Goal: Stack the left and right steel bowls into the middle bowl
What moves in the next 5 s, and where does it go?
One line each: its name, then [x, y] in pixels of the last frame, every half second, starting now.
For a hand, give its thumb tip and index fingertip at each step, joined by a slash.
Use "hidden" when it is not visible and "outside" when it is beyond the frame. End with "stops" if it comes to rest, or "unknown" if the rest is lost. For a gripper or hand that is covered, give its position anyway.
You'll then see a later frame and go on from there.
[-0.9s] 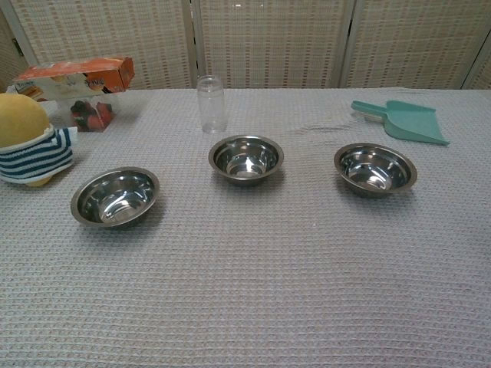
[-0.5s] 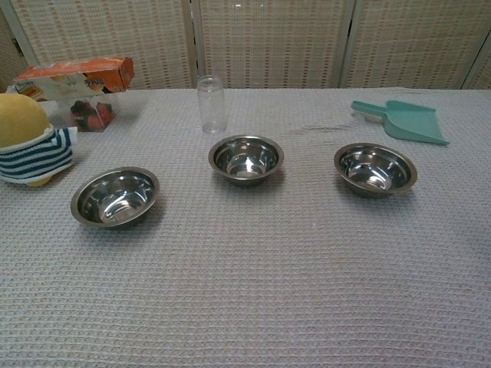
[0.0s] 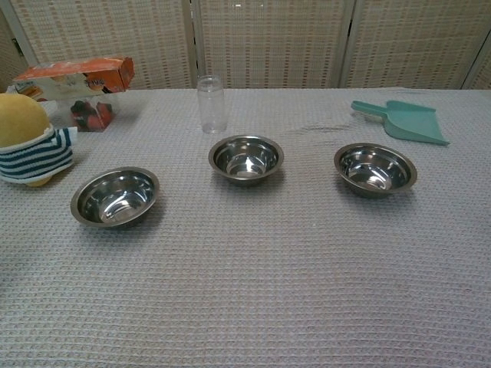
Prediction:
steel bowl: [116, 198] [116, 198] [114, 196] [116, 191] [142, 170] [199, 142] [233, 145] [246, 159] stops
steel bowl: [375, 170] [375, 170] [375, 170] [375, 170] [375, 170] [375, 170] [375, 170] [375, 170] [375, 170] [375, 170] [374, 158]
left robot hand: outside [60, 265]/[104, 208] [83, 247]/[118, 205] [99, 230]/[113, 214] [120, 199]/[123, 193] [176, 167]/[179, 162] [209, 164]/[219, 150] [219, 169]/[255, 123] outside outside outside
right robot hand: outside outside outside outside outside outside outside outside [399, 200]/[375, 156] [382, 201]/[367, 172] [371, 191]/[370, 178]

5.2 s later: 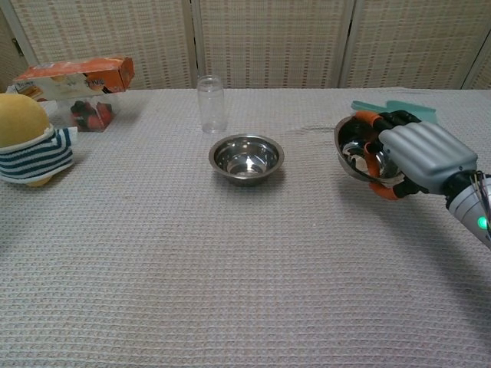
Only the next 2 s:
steel bowl: [374, 149] [319, 130] [261, 133] [245, 157] [245, 157]
right robot hand: [371, 184]/[375, 176] [319, 165]/[322, 156] [268, 162]/[264, 143] [263, 176]/[237, 115] outside

